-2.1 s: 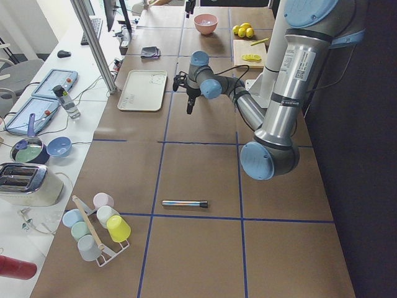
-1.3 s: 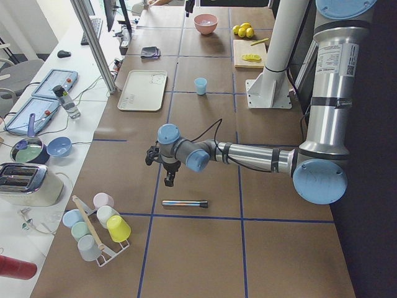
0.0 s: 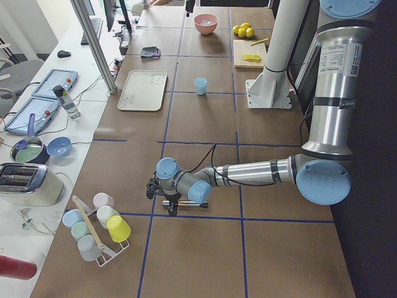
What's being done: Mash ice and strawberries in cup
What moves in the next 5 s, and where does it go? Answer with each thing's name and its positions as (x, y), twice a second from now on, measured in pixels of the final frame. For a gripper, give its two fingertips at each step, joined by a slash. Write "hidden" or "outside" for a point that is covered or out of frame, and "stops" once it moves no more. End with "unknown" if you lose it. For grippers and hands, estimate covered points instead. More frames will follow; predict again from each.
steel muddler with black tip: (185, 204) (185, 204) (185, 204) (185, 204) (185, 205) (186, 181) (187, 133) (189, 91) (192, 73) (196, 55) (197, 59)
robot's left gripper: (176, 213)/(178, 198) (175, 213)/(178, 197) (175, 213)/(178, 198) (176, 212)/(178, 200) (176, 210)/(178, 201) (177, 206)/(178, 201) (171, 147)/(173, 142) (185, 83)/(188, 79) (191, 55)/(194, 53) (191, 49)/(195, 48) (190, 54)/(194, 52)

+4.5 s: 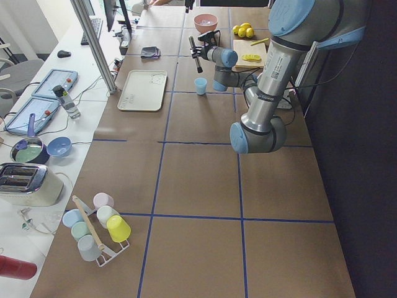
steel muddler with black tip: (196, 55) (197, 59) (197, 63) (198, 67) (198, 71) (199, 72) (198, 72) (192, 72) (187, 72) (180, 80) (170, 115)
robot's left gripper: (191, 50)/(195, 48) (190, 54)/(194, 52) (193, 58)/(197, 56) (194, 62)/(198, 60) (194, 65)/(197, 63) (195, 66)/(199, 64) (196, 62)/(199, 60) (191, 51)/(195, 49) (186, 53)/(189, 51) (172, 76)/(175, 75) (162, 114)/(164, 111)

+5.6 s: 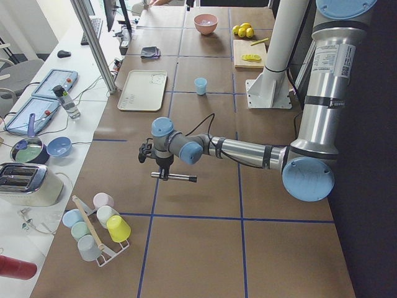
steel muddler with black tip: (174, 177) (177, 188) (180, 199) (182, 205) stops
robot's left gripper: (166, 180)/(167, 175) (170, 201)/(171, 196) (172, 206)/(173, 201) (175, 209)/(176, 204) (175, 210)/(176, 205) (175, 210)/(176, 204) (173, 213)/(176, 200) (168, 202)/(172, 185) (158, 202)/(163, 182) (158, 215)/(163, 191) (170, 207)/(172, 183)
robot's right gripper: (190, 12)/(193, 9) (190, 12)/(193, 8) (190, 12)/(193, 8) (190, 12)/(193, 8) (190, 11)/(193, 8) (190, 11)/(193, 8) (190, 11)/(193, 8) (189, 8)/(193, 5) (193, 0)/outside (199, 1)/outside (200, 2)/outside

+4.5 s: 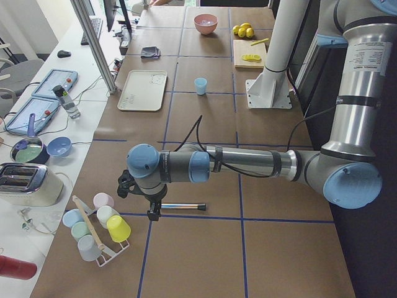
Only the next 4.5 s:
robot's left gripper: (159, 214)/(163, 191) (170, 207)/(172, 183) (173, 208)/(175, 184) (170, 211)/(173, 188) (170, 213)/(174, 191) (169, 214)/(174, 191) (170, 213)/(174, 191) (172, 212)/(176, 191) (172, 212)/(176, 191) (173, 209)/(177, 188)

